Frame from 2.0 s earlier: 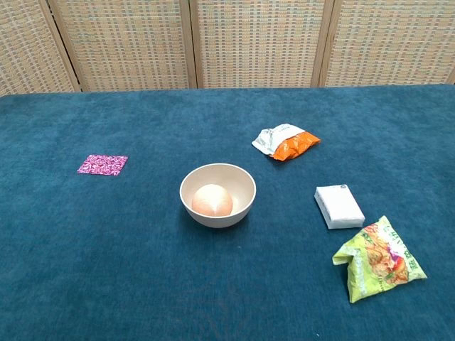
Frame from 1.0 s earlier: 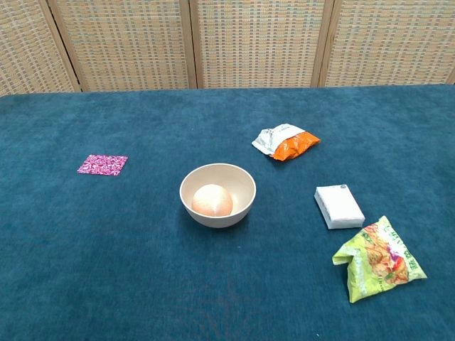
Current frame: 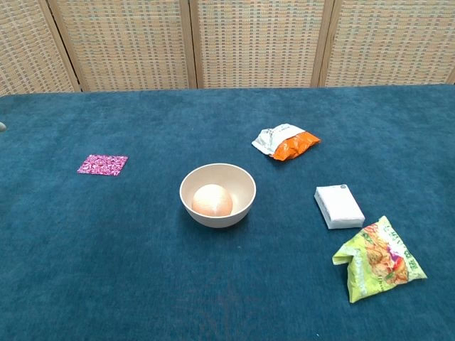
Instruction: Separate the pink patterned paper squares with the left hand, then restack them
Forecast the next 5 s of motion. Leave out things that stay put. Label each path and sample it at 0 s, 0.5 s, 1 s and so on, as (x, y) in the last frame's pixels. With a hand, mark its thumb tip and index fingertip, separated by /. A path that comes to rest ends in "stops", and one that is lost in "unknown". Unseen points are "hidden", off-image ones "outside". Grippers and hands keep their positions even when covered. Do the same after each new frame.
pink patterned paper square: (103, 165) (103, 165) (103, 165) (103, 165) (107, 162) (60, 166) (36, 168) stops
pink patterned paper square: hidden hidden hidden hidden (106, 163) (93, 163) (89, 163) (89, 163) (89, 163) (89, 163) (87, 168)
left robot hand: (0, 153)/(5, 129) (28, 167)/(62, 149) (63, 172)/(96, 158) (82, 175)/(109, 163) (89, 176)/(114, 163) (41, 181)/(68, 168) (20, 176)/(50, 164) (51, 164)/(80, 151) (73, 176)/(100, 165) (76, 173)/(102, 162) (73, 183)/(101, 170)

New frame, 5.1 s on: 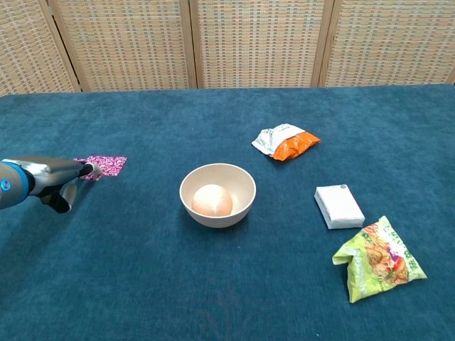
pink patterned paper square: (86, 169) (70, 180) (59, 188) stops
left robot hand: (72, 185)/(100, 172) (50, 198)/(83, 184) (36, 207)/(73, 193) (31, 185)/(65, 163) (50, 174)/(72, 123) (69, 167)/(82, 131) (82, 172)/(95, 140) (92, 176)/(104, 145) (96, 176)/(108, 147) (97, 177)/(108, 150) (97, 178)/(106, 154)

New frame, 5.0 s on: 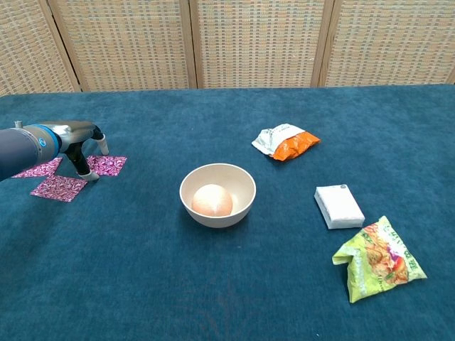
pink patterned paper square: (102, 166) (102, 166) (102, 166) (100, 164) (92, 158) (62, 150) (33, 156) (32, 162) (26, 163) (28, 162) (30, 165)
left robot hand: (97, 178)/(106, 154) (97, 178)/(106, 156) (97, 177)/(105, 156) (95, 175)/(104, 155) (85, 168)/(94, 149) (55, 161)/(64, 142) (26, 166)/(35, 146) (25, 170)/(31, 154) (19, 170)/(23, 155) (23, 172)/(24, 153) (24, 172)/(27, 148)

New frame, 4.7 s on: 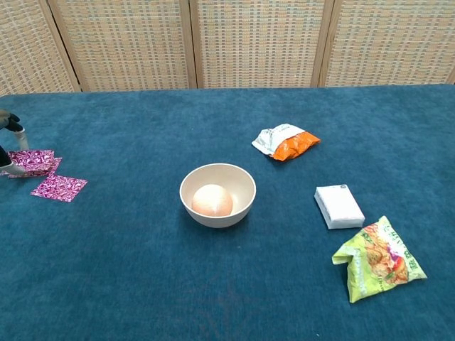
left robot hand: (24, 171)/(26, 151) (24, 172)/(28, 147) (38, 177)/(46, 150) (45, 187)/(60, 158) (38, 190)/(58, 160) (41, 195)/(61, 164) (48, 201)/(69, 171) (50, 203)/(69, 174) (50, 203)/(69, 177) (51, 203)/(67, 179) (50, 202)/(65, 179)

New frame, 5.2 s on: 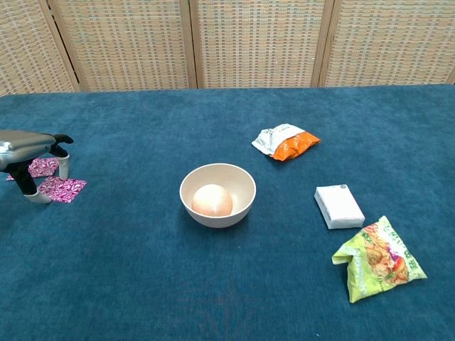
pink patterned paper square: (58, 190) (58, 190) (58, 190) (58, 190) (58, 190) (58, 190) (58, 190) (58, 190) (56, 179) (41, 164) (16, 152)
left robot hand: (50, 201)/(64, 179) (50, 196)/(65, 172) (52, 194)/(68, 168) (49, 199)/(66, 173) (50, 202)/(68, 175) (50, 203)/(66, 177) (50, 203)/(66, 177) (50, 203)/(65, 178) (48, 192)/(63, 167) (33, 177)/(47, 152) (9, 164)/(18, 142)

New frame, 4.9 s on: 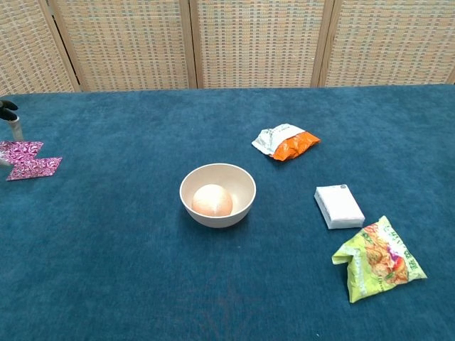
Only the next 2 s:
pink patterned paper square: (17, 152) (11, 153) (16, 154) (23, 163) (27, 169)
left robot hand: (9, 164)/(19, 141) (6, 165)/(12, 143) (12, 167)/(16, 143) (25, 168)/(34, 135) (33, 169)/(44, 131)

